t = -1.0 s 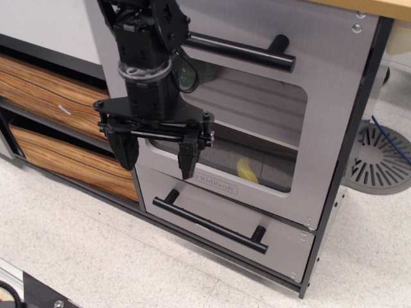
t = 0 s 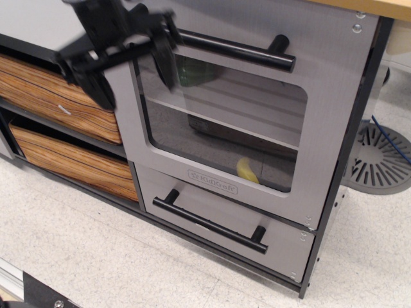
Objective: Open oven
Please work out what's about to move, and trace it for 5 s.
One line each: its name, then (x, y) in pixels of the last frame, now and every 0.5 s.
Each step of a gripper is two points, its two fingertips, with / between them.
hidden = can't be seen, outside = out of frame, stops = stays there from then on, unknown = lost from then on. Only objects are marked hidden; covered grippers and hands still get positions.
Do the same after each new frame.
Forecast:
gray oven door with window and black handle: (225, 95) (225, 95) (225, 95) (223, 95) (216, 98) (210, 101) (204, 105) (201, 109) stops
black robot gripper: (112, 110)/(172, 90) (111, 71)/(159, 38) (126, 67)/(167, 31) (129, 68)/(166, 30) (125, 75)/(170, 42) (94, 99)/(149, 72) (67, 150)/(125, 141) (20, 135)/(68, 134) (0, 116)/(11, 121) (0, 70)/(17, 72) (6, 72)/(55, 76)

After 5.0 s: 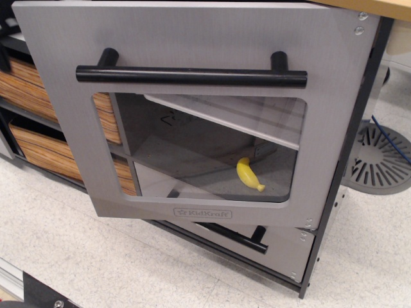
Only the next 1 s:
gray oven door with window and black handle: (201, 108) (189, 140) (191, 175)
black robot gripper: (6, 72)/(55, 76) (100, 122)/(154, 128) (177, 136)/(232, 144)

